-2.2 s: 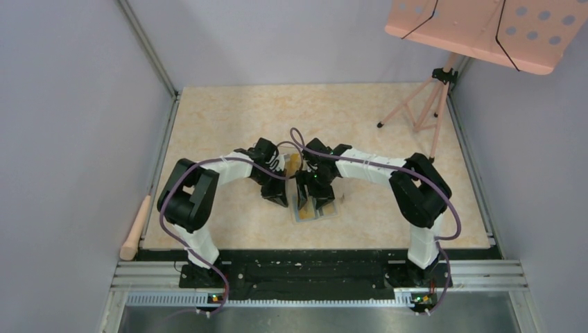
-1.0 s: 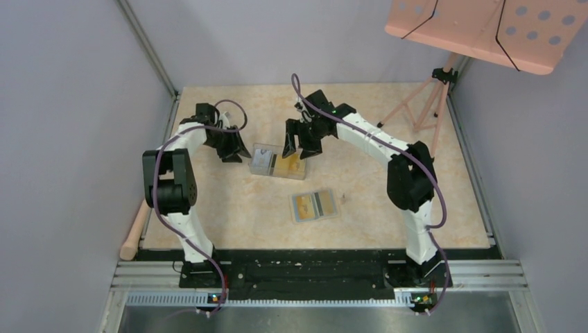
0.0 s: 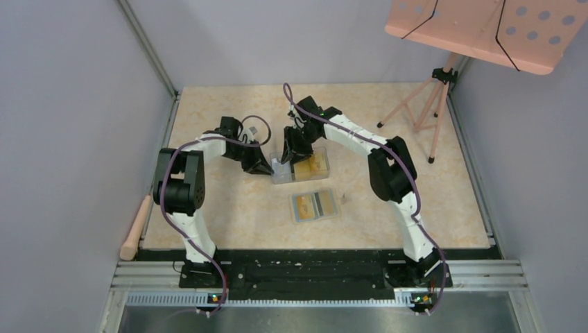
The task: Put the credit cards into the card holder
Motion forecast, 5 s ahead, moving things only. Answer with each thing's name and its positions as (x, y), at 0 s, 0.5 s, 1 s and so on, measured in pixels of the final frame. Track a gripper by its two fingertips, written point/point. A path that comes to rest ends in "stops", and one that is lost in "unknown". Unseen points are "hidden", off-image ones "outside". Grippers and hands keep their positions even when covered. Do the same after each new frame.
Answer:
robot's right gripper: (282, 163)/(290, 164) (286, 166)/(292, 167) (286, 171)/(290, 171) (288, 171)/(288, 171) (287, 170)/(287, 170) (283, 169)/(287, 169) (277, 163)/(284, 163) (282, 171)/(293, 171) (288, 173)/(288, 173) (289, 171)/(290, 171) (293, 172)/(294, 172)

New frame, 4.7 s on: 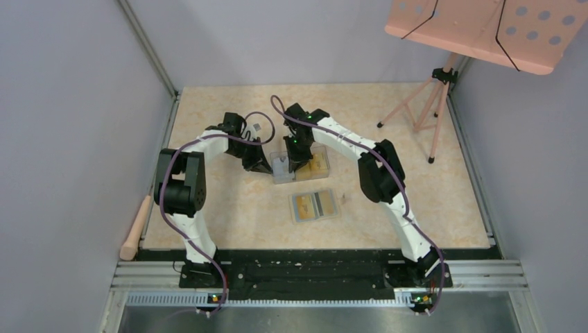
silver credit card: (281, 168) (281, 168) (281, 167) (279, 166) (279, 166) (283, 147) (286, 145) (285, 143) (286, 141) (287, 155) (308, 187)
robot's left gripper: (273, 172)/(273, 172) (273, 172)/(273, 172) (272, 172)/(272, 172) (273, 172)/(273, 172) (272, 172)/(272, 172) (265, 153)/(271, 150) (277, 140)/(281, 137) (277, 146)/(281, 144) (282, 142)/(282, 142) (285, 156)/(285, 156) (305, 188)/(305, 188)
robot's right gripper: (291, 172)/(293, 172) (294, 171)/(294, 171) (288, 169)/(289, 169) (280, 170)/(281, 170) (279, 170)/(280, 170) (287, 150)/(287, 150) (291, 149)/(291, 149) (289, 145)/(289, 145) (291, 147)/(291, 147) (302, 151)/(310, 156) (336, 171)/(349, 176)

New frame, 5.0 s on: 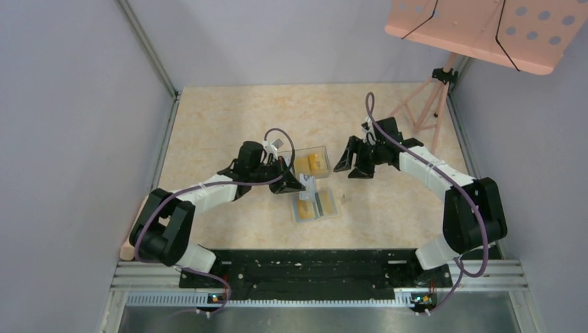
silver credit card: (308, 188) (312, 199) (310, 202) (311, 203) (311, 203) (310, 205) (309, 206) (309, 205) (311, 205) stops
robot's left gripper: (305, 188)/(305, 188) (309, 200)/(309, 200) (307, 203)/(307, 203) (309, 203)/(309, 203) (309, 204)/(309, 204) (308, 206)/(308, 206) (307, 207)/(307, 207) (306, 206)/(306, 206) (309, 205)/(309, 205) (309, 207)/(314, 204) (310, 206)/(319, 204)
robot's right gripper: (335, 170)/(348, 176) (341, 193)/(351, 197) (337, 203)/(344, 207) (332, 211)/(336, 212) (333, 202)/(343, 206) (335, 205)/(338, 206) (334, 210)/(335, 211) stops

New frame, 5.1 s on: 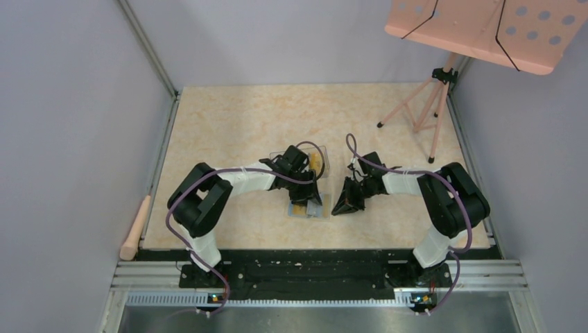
robot's left gripper: (312, 206)/(322, 204) (308, 206)/(331, 205) (300, 203)/(320, 203) (299, 208)/(313, 209) (307, 213)/(318, 213) (306, 207)/(321, 208) (287, 198)/(297, 195) (285, 204)/(292, 203) stops
robot's right gripper: (333, 213)/(333, 213) (333, 214)/(333, 214) (332, 215)/(332, 215) (332, 215)/(332, 215) (332, 215)/(332, 215) (332, 215)/(333, 216) (328, 196)/(332, 197) (308, 207)/(308, 207) (307, 207)/(307, 207) stops

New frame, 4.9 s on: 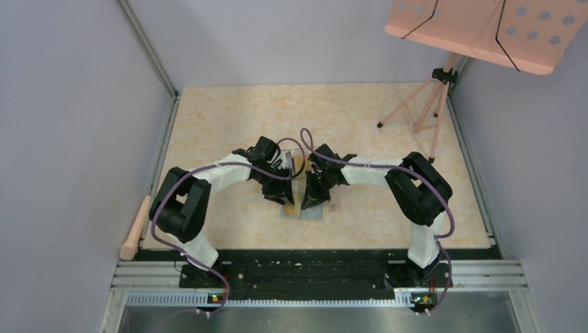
robot's left gripper: (285, 203)/(293, 203) (285, 205)/(293, 205) (288, 205)/(294, 205) (294, 202)/(299, 201) (306, 198)/(310, 196) (292, 196)/(300, 195) (289, 200)/(296, 199) (286, 204)/(297, 203) (290, 207)/(302, 206) (291, 207)/(300, 207) (290, 203)/(305, 205)

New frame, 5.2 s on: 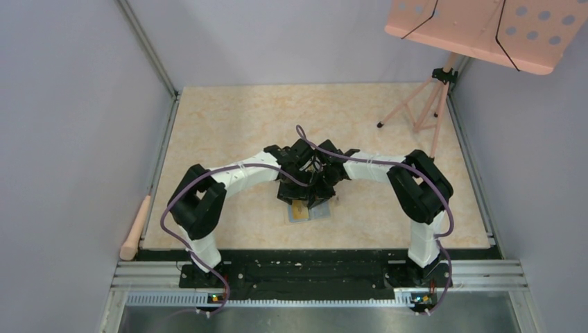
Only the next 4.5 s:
robot's left gripper: (292, 204)/(306, 205) (290, 206)/(309, 208) (291, 206)/(310, 208) (298, 208)/(308, 208) (289, 211)/(299, 210) (293, 210)/(298, 209) (300, 201)/(306, 200) (305, 203)/(305, 203) (296, 198)/(304, 198) (311, 200)/(324, 199)
robot's right gripper: (310, 207)/(310, 207) (310, 207)/(311, 207) (312, 208)/(312, 208) (311, 208)/(311, 208) (311, 208)/(311, 208) (311, 208)/(311, 208) (311, 208)/(311, 208) (315, 206)/(315, 206) (325, 191)/(325, 191) (336, 182)/(336, 182)

